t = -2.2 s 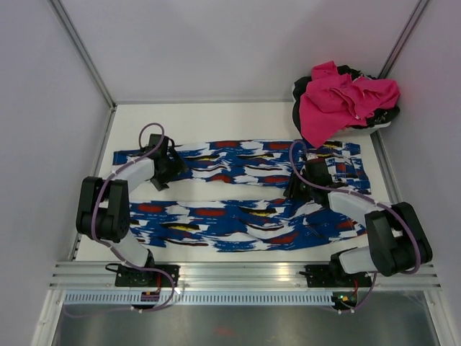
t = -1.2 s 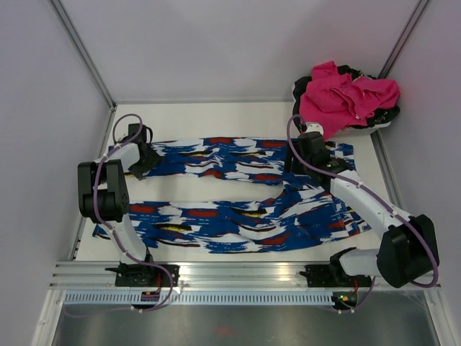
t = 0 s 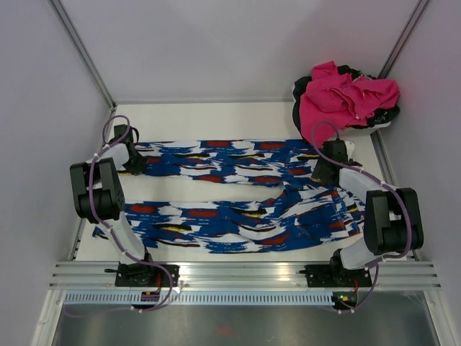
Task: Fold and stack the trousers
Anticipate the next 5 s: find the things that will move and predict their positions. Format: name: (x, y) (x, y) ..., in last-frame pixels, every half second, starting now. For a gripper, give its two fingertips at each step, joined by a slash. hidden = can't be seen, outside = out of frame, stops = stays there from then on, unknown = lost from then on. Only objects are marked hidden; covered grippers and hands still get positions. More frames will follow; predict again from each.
blue patterned trousers: (242, 197) (242, 197) (242, 197) (242, 197) (242, 197) (242, 197) (242, 197) (242, 197) (242, 197) (242, 197) (247, 185)
robot's left gripper: (143, 173)/(143, 172) (121, 167)/(136, 152) (124, 187)/(137, 167) (129, 186)/(142, 167) (131, 189)/(144, 170) (126, 188)/(140, 169) (125, 193)/(139, 174) (133, 232)/(138, 207) (130, 251)/(130, 227) (128, 241)/(129, 227) (124, 224)/(124, 224)
robot's right gripper: (319, 176)/(335, 182) (330, 160)/(346, 168) (363, 174)/(377, 195) (354, 214)/(362, 238) (353, 217)/(360, 241) (346, 220)/(356, 240) (352, 228)/(352, 228) stops

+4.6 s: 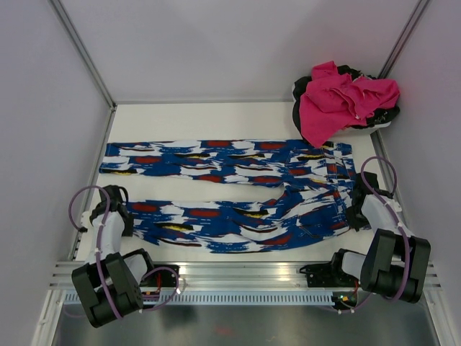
blue patterned trousers: (242, 197) (249, 180) (231, 171) (238, 167) (240, 165) (239, 163) (238, 164) (240, 163) (248, 160) stops
robot's left gripper: (129, 234)/(129, 229) (111, 209)/(111, 209) (103, 193)/(103, 193) (106, 174)/(106, 174) (107, 164)/(107, 164) (100, 164)/(100, 164) (103, 178)/(103, 178) (108, 152)/(108, 152) (90, 145)/(101, 135) (130, 133)/(150, 122) (169, 162)/(169, 162)
robot's right gripper: (352, 227)/(352, 227) (352, 221)/(352, 221) (362, 181)/(362, 181) (354, 163)/(354, 163) (343, 154)/(343, 154) (340, 156)/(340, 156) (335, 158)/(335, 158) (334, 150)/(334, 150) (344, 136)/(357, 151) (340, 135)/(357, 147) (337, 173)/(337, 173)

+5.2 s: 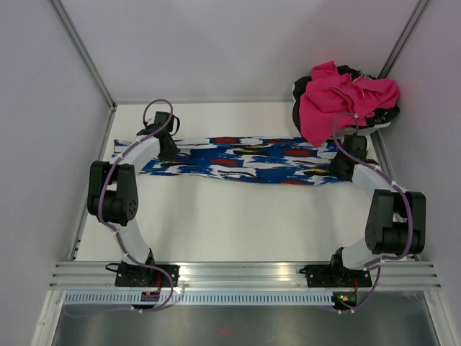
blue patterned trousers: (248, 160) (248, 160) (246, 173) (243, 186) stops
robot's left gripper: (172, 158)/(172, 158) (179, 161)/(179, 161) (175, 176)/(175, 176) (166, 197)/(166, 197) (165, 171)/(178, 165) (171, 171)/(182, 166) (169, 169)/(182, 164) (168, 168)/(181, 163) (144, 153)/(165, 142) (108, 170)/(126, 158) (91, 185)/(108, 170)
robot's right gripper: (330, 172)/(330, 172) (326, 172)/(326, 172) (327, 188)/(327, 188) (330, 201)/(330, 201) (324, 163)/(332, 168) (319, 170)/(327, 175) (320, 167)/(327, 171) (321, 161)/(329, 165) (321, 159)/(331, 164) (308, 157)/(321, 163) (293, 167)/(308, 172)

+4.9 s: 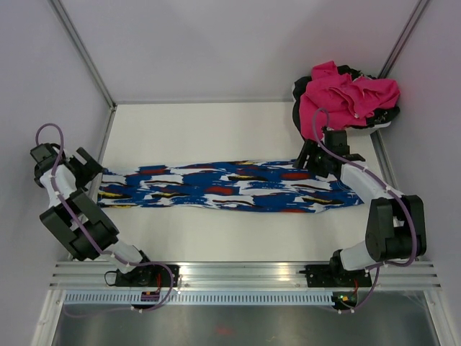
blue patterned trousers: (241, 187) (241, 187) (241, 187) (241, 187) (240, 186) (250, 185) (267, 185) (273, 185) (275, 185) stops
robot's left gripper: (89, 187)/(105, 170) (94, 189)/(110, 176) (96, 194)/(112, 182) (103, 190)/(110, 185) (106, 184)/(106, 184) (129, 145)/(129, 145) (222, 167)/(222, 167) (245, 173)/(245, 173) (254, 178)/(254, 178) (261, 179)/(261, 179) (270, 177)/(270, 177)
robot's right gripper: (294, 165)/(309, 171) (294, 165)/(311, 170) (296, 164)/(312, 170) (299, 164)/(317, 170) (301, 163)/(320, 169) (299, 166)/(318, 172) (315, 167)/(338, 177) (318, 173)/(341, 183) stops

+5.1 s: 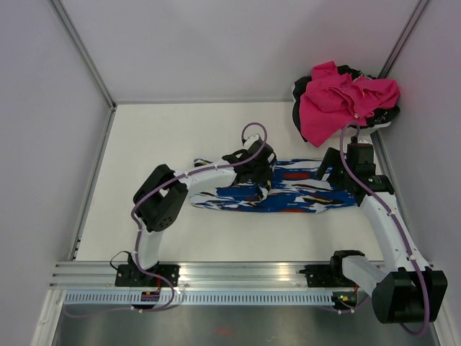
blue patterned trousers: (278, 185) (278, 185) (278, 185) (278, 185) (278, 185) (271, 184) (235, 174) (208, 162) (222, 166) (239, 172) (243, 175)
robot's left gripper: (272, 177)/(272, 177) (259, 176)/(281, 170) (189, 176)/(206, 166) (187, 186)/(204, 178) (194, 188)/(210, 182) (196, 184)/(196, 184) (165, 156)/(165, 156) (145, 129)/(145, 129) (193, 138)/(193, 138) (254, 157)/(254, 157) (269, 177)/(269, 177)
robot's right gripper: (317, 173)/(339, 183) (312, 174)/(334, 183) (287, 177)/(293, 178) (280, 190)/(280, 190) (287, 199)/(287, 199) (282, 168)/(282, 168) (276, 173)/(278, 173) (297, 176)/(301, 177) (300, 177)/(305, 179) (321, 174)/(327, 177) (320, 175)/(327, 178)

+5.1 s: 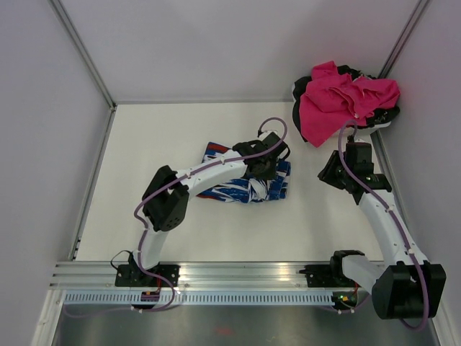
robot's left gripper: (269, 177)/(269, 177) (261, 162)/(261, 162) (264, 153)/(264, 153) (272, 164)/(272, 164) (259, 161)/(278, 160) (211, 163)/(211, 163) (216, 181)/(216, 181) (213, 169)/(214, 169) (210, 154)/(210, 154) (207, 164)/(207, 164) (199, 183)/(208, 181)
robot's right gripper: (319, 175)/(326, 178) (316, 177)/(323, 180) (315, 178)/(322, 182) (314, 179)/(322, 182) (312, 168)/(322, 172) (273, 152)/(273, 152) (280, 199)/(280, 199) (280, 159)/(280, 159) (272, 156)/(272, 156) (279, 165)/(279, 165) (280, 190)/(284, 190)

